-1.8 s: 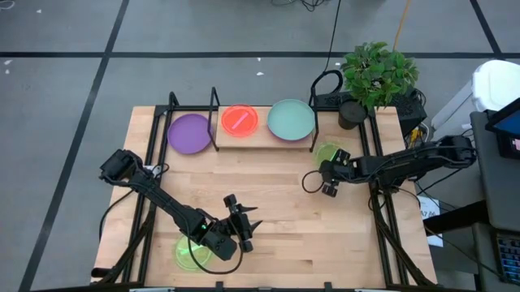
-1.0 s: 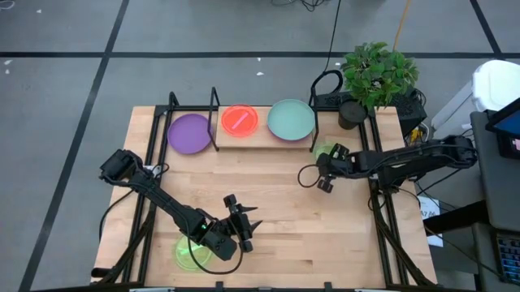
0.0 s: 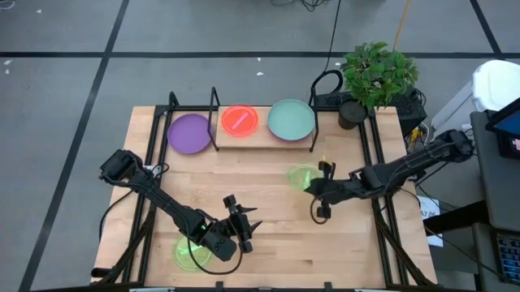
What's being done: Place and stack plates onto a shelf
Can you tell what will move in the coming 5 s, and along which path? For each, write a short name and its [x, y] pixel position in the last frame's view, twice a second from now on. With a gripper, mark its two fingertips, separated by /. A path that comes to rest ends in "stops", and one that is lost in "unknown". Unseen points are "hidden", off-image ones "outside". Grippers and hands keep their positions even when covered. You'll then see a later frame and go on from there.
translucent green plate: [304, 177] [293, 177] [290, 176] [288, 179] [287, 184] [286, 187] [285, 189] [285, 188] [285, 182] [280, 162] [259, 139]
robot's left gripper: [258, 208]/[262, 221] [268, 203]/[271, 216] [271, 196]/[273, 210] [278, 200]/[276, 214] [275, 197]/[273, 209] [273, 199]/[272, 204] [276, 202]/[274, 206] [275, 204]/[275, 205] [275, 203]/[275, 203] [275, 179]/[275, 179] [260, 153]/[260, 153]
robot's right gripper: [305, 190]/[305, 190] [297, 195]/[297, 195] [295, 195]/[295, 195] [295, 195]/[295, 195] [296, 205]/[296, 205] [295, 205]/[295, 205] [296, 206]/[296, 206] [295, 205]/[295, 205] [293, 203]/[291, 195] [303, 191]/[302, 182] [306, 188]/[305, 180]

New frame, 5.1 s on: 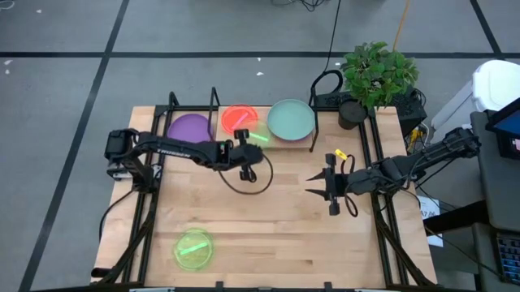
translucent green plate: [254, 135] [241, 122] stops
robot's left gripper: [256, 150]/[256, 150] [246, 135]/[246, 135] [246, 134]/[246, 134] [245, 134]/[246, 134] [246, 131]/[250, 139] [241, 155]/[243, 165] [210, 171]/[212, 180] [193, 161]/[196, 166] [199, 153]/[203, 159] [196, 147]/[203, 156] [193, 148]/[199, 156]

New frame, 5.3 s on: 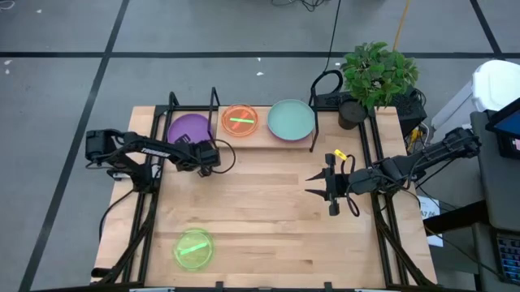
purple plate: [190, 133] [181, 128] [184, 124] [197, 129] [230, 147] [261, 165] [272, 172] [273, 177] [272, 183] [274, 189] [275, 190]
robot's left gripper: [195, 149]/[198, 154] [194, 148]/[194, 149] [196, 143]/[197, 144] [204, 149]/[205, 150] [224, 173]/[224, 174] [249, 189]/[248, 189] [256, 189]/[256, 189] [254, 195]/[253, 195] [252, 199]/[251, 199] [254, 201]/[254, 202] [260, 195]/[259, 198]
robot's right gripper: [305, 189]/[305, 181] [305, 189]/[305, 181] [306, 189]/[306, 181] [306, 189]/[306, 181] [305, 189]/[305, 181] [298, 207]/[296, 199] [299, 195]/[297, 188] [293, 201]/[292, 194] [293, 199]/[291, 192] [291, 201]/[290, 198] [292, 204]/[292, 203]

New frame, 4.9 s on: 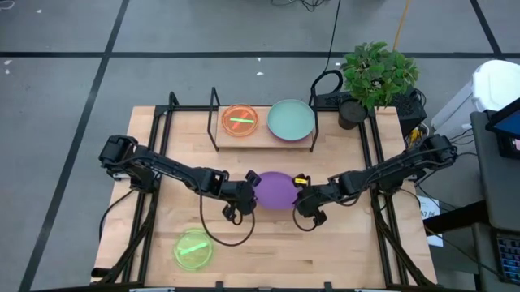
purple plate: [275, 191] [275, 189] [281, 182] [282, 164] [280, 142] [277, 120] [278, 106] [284, 105] [290, 108] [292, 111] [292, 114]
robot's left gripper: [258, 197]/[257, 199] [272, 184]/[269, 197] [262, 176]/[266, 195] [249, 191]/[253, 209] [246, 203]/[251, 219] stops
robot's right gripper: [292, 203]/[291, 203] [291, 203]/[290, 202] [299, 196]/[299, 195] [299, 183]/[298, 183] [295, 157]/[295, 157] [288, 134]/[288, 134] [292, 124]/[292, 123] [295, 124]/[295, 123] [301, 126]/[301, 125] [301, 132]/[301, 132] [301, 133]/[301, 132]

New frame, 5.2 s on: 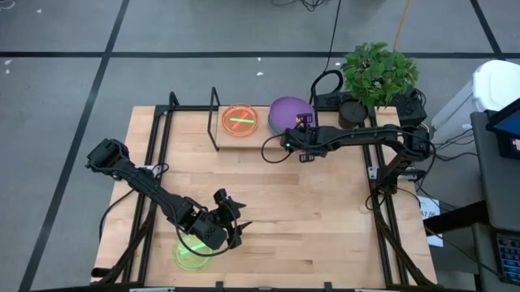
translucent green plate: [193, 249] [193, 249] [193, 249] [193, 249] [193, 249] [193, 249] [193, 249] [193, 249] [193, 246] [191, 241] [190, 237]
robot's left gripper: [247, 206]/[252, 222] [247, 206]/[252, 222] [247, 206]/[252, 222] [246, 206]/[252, 222] [246, 211]/[250, 228] [234, 232]/[237, 249] [221, 258]/[222, 275] [212, 282]/outside [210, 280]/outside [201, 268]/[203, 279] [202, 262]/[204, 272]
robot's right gripper: [301, 133]/[301, 131] [302, 133]/[302, 132] [302, 131]/[301, 126] [301, 135]/[301, 129] [298, 162]/[299, 154] [304, 199]/[303, 192] [306, 211]/[304, 203] stops

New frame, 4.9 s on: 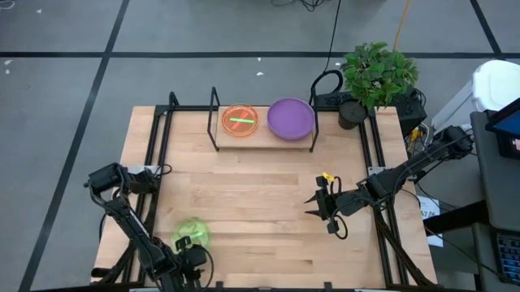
robot's left gripper: [201, 262]/[203, 272] [202, 252]/[205, 262] [201, 251]/[204, 261] [201, 250]/[204, 260] [201, 252]/[203, 257] [198, 247]/[200, 253] [196, 244]/[198, 249] [197, 246]/[198, 248] [197, 244]/[199, 251] [196, 243]/[198, 250] [197, 247]/[197, 247]

